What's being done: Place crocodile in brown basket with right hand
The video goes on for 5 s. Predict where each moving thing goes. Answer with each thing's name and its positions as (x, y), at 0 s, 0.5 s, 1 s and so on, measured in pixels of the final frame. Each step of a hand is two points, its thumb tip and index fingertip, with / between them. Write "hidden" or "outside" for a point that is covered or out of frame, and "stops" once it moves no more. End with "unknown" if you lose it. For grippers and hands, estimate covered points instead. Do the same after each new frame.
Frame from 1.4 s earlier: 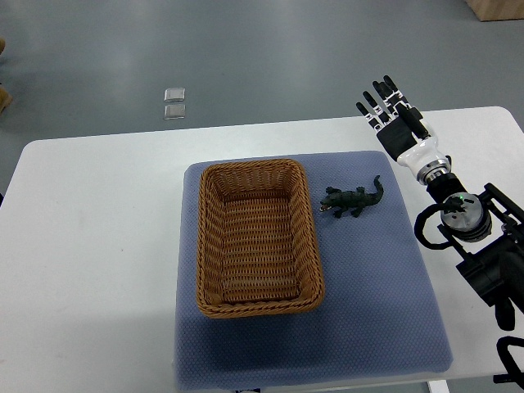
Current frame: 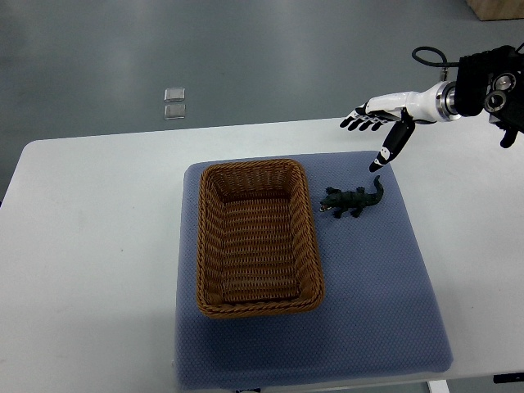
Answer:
dark green toy crocodile: (353, 199) (353, 199) (353, 199) (353, 199) (353, 199) (350, 202) (358, 175) (365, 148) (349, 137) (292, 178) (255, 210)
five-fingered robot hand: (373, 169)/(341, 125) (363, 190)/(331, 152) (356, 204)/(327, 166) (351, 215)/(329, 175) (350, 214)/(332, 178) (348, 209)/(333, 195) (357, 181)/(341, 167) (366, 153)/(350, 139) (351, 141)/(333, 127) (297, 181)/(278, 169) (261, 213)/(242, 201)

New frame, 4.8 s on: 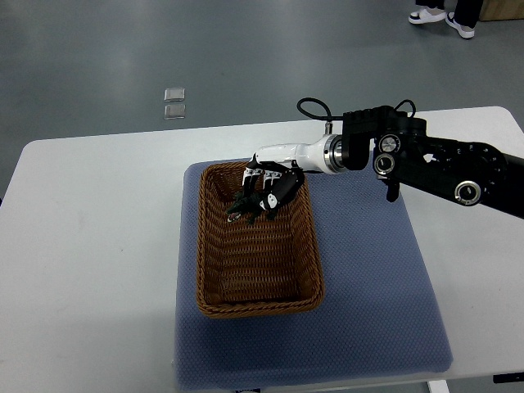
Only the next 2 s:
dark green toy crocodile: (258, 203) (252, 221) (252, 228) (253, 232) (255, 235)
five-fingered robot hand: (264, 205)/(245, 194) (256, 224)/(238, 212) (289, 178)/(272, 157) (332, 117)/(317, 85) (366, 67)/(353, 27)

